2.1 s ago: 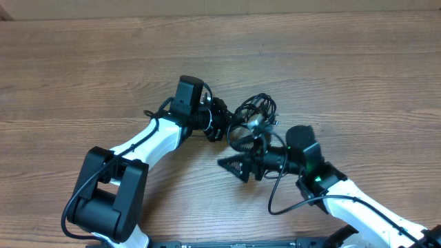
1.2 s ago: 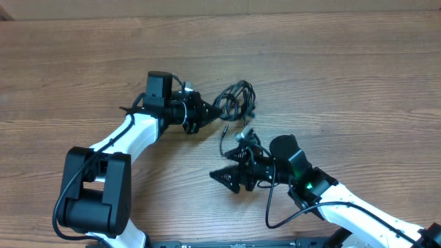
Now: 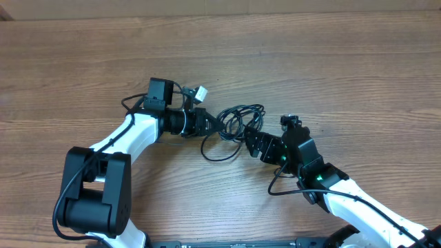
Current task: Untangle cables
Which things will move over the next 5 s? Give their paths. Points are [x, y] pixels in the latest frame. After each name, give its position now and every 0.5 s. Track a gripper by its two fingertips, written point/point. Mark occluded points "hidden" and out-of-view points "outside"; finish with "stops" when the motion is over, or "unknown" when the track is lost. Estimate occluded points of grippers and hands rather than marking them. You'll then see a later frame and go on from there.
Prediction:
black tangled cable bundle: [236, 126] [242, 130] [242, 136] [242, 142] [235, 144] [231, 143] [234, 140] [238, 138] [242, 135] stops
robot's left gripper: [224, 127]/[224, 127] [229, 129]/[229, 129] [227, 131]/[227, 131] [221, 138]/[221, 138] [200, 142]/[200, 142] [202, 137]/[202, 137] [206, 136]/[206, 136] [218, 129]/[218, 129] [221, 129]/[221, 129] stops
robot's right gripper: [248, 137]/[270, 142] [262, 138]/[286, 146] [267, 138]/[291, 147] [274, 144]/[299, 154] [279, 143]/[306, 154] [262, 127]/[290, 136] [234, 133]/[259, 127] [231, 136]/[254, 129] [238, 135]/[259, 130] [247, 131]/[258, 129] [248, 130]/[257, 129]

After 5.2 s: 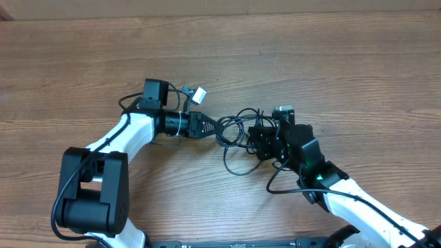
black tangled cable bundle: [243, 134] [243, 134] [236, 137] [228, 137] [221, 136] [222, 135] [225, 135] [226, 135] [230, 135] [233, 136] [235, 136]
robot's left gripper: [223, 128]/[223, 128] [222, 128]/[222, 128] [210, 134]/[210, 134] [196, 142]/[196, 142] [191, 144]/[191, 144] [190, 145]/[191, 144] [190, 144]/[190, 144] [190, 144]/[190, 144] [202, 138]/[202, 138] stops
robot's right gripper: [253, 129]/[253, 129] [253, 130]/[253, 130] [250, 128]/[250, 128] [244, 125]/[244, 125] [243, 122]/[243, 122] [271, 126]/[271, 126] [266, 124]/[279, 132] [253, 124]/[274, 128] [235, 141]/[253, 130] [236, 139]/[256, 128] [241, 135]/[259, 121]

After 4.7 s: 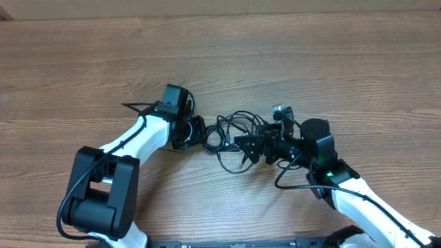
black tangled cable bundle: [234, 136] [235, 136] [237, 136] [242, 135] [245, 133] [241, 129] [235, 125] [230, 125] [231, 129] stops
robot's left gripper: [205, 138]/[205, 138] [204, 139]/[205, 139] [210, 134]/[210, 134] [219, 130]/[219, 130] [225, 128]/[225, 128] [221, 125]/[221, 125] [208, 113]/[208, 113] [202, 111]/[202, 111] [200, 124]/[200, 124] [199, 127]/[199, 127] [203, 131]/[203, 131]
robot's right gripper: [238, 139]/[258, 128] [241, 138]/[257, 120] [234, 141]/[251, 127] [229, 146]/[248, 134] [232, 142]/[251, 134] [233, 143]/[251, 135] [233, 143]/[251, 135] [235, 142]/[251, 136] [261, 144]/[278, 145] [259, 134]/[274, 135] [245, 144]/[259, 137]

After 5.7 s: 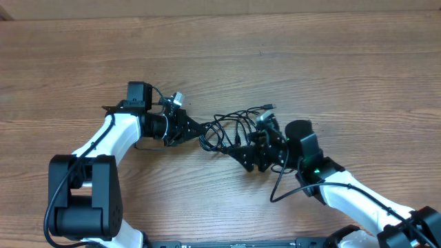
robot's right gripper: [231, 151]/[247, 137] [228, 150]/[244, 136] [227, 146]/[239, 134] [226, 147]/[238, 136] [217, 153]/[226, 142] [221, 145]/[222, 144] [219, 132]/[219, 132] [263, 103]/[263, 103] [254, 127]/[255, 125] [225, 164]/[229, 152] [207, 179]/[214, 163]

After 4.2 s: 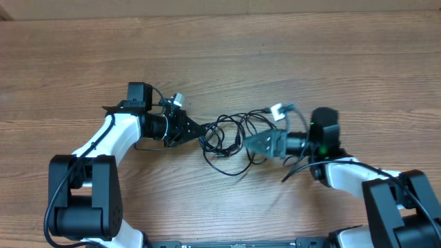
black tangled cable bundle: [234, 138] [234, 138] [234, 138] [236, 136] [237, 134] [248, 130] [236, 120] [218, 108] [223, 122] [218, 132] [214, 132]
robot's left gripper: [205, 132]/[206, 132] [205, 132]/[206, 132] [205, 131]/[206, 131] [205, 131]/[206, 131] [205, 132]/[206, 132] [205, 132]/[206, 132] [205, 130]/[205, 130] [196, 104]/[196, 105] [191, 107]/[191, 107] [186, 117]/[186, 117] [182, 117]/[182, 117]
robot's right gripper: [243, 143]/[246, 140] [215, 171]/[221, 157] [204, 183]/[211, 167] [201, 174]/[201, 174] [230, 134]/[230, 134] [300, 98]/[300, 98] [316, 107]/[321, 116] [313, 110]/[318, 118] [303, 114]/[307, 120] [267, 131]/[270, 129] [237, 152]/[236, 138]

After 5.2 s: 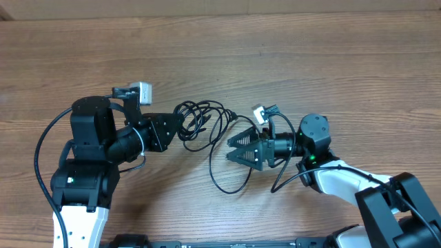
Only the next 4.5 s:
black tangled cable bundle: [212, 132] [212, 130] [212, 132] [211, 132] [211, 132] [212, 132] [220, 129] [221, 128] [218, 133] [215, 138]
robot's left gripper: [182, 117]/[182, 117] [182, 115]/[182, 115] [183, 117]/[183, 117] [182, 118]/[183, 118] [182, 117]/[182, 117] [183, 117]/[183, 117] [195, 114]/[195, 114] [200, 115]/[200, 115] [199, 114]/[199, 114] [183, 124]/[184, 124]
robot's right gripper: [228, 154]/[228, 141] [222, 134]/[229, 125] [214, 136]/[222, 129] [212, 140]/[221, 135] [207, 143]/[215, 136] [207, 142]/[216, 136] [209, 140]/[218, 132] [215, 137]/[215, 137] [215, 138]/[216, 138] [211, 169]/[211, 169]

